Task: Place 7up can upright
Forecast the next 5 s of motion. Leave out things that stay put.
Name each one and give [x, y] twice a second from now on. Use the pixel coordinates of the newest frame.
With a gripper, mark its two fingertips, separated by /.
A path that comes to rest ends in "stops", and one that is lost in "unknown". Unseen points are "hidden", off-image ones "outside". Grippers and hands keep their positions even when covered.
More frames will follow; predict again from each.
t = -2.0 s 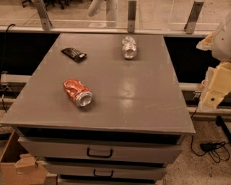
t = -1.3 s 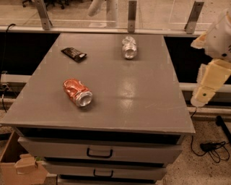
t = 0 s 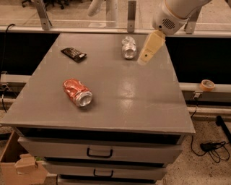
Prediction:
silver and green 7up can: [129, 48] [129, 48] [129, 48] [129, 48] [129, 48] [129, 48] [129, 48] [129, 46] [128, 45] [129, 40] [131, 30]
robot gripper with yellow fingers: [141, 64]/[154, 27] [131, 58]/[149, 25] [115, 47]/[139, 22] [112, 40]/[142, 26] [110, 38]/[146, 33] [109, 41]/[147, 38] [108, 44]/[145, 40] [112, 44]/[141, 40] [116, 44]/[137, 40] [119, 40]/[134, 36] [120, 27]/[133, 22]

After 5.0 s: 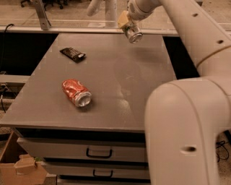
silver and green 7up can: [131, 30] [134, 27] [137, 27] [137, 31] [142, 37] [145, 39] [142, 37] [145, 42] [150, 49] [152, 57] [152, 64]
robot gripper with yellow fingers: [120, 27]/[133, 22] [123, 24]/[132, 18] [125, 23]/[132, 16] [125, 26]/[133, 19] [132, 31]/[139, 25] [137, 32]/[143, 26] [133, 30]/[140, 25] [136, 35]/[143, 29] [143, 44]/[150, 37] [147, 54]/[153, 45] [147, 62]/[153, 52]

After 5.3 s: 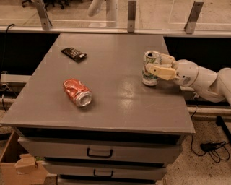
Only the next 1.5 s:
robot gripper with yellow fingers: [147, 67]/[153, 57] [151, 71]/[157, 53] [155, 75]/[161, 49] [158, 78]/[164, 46]

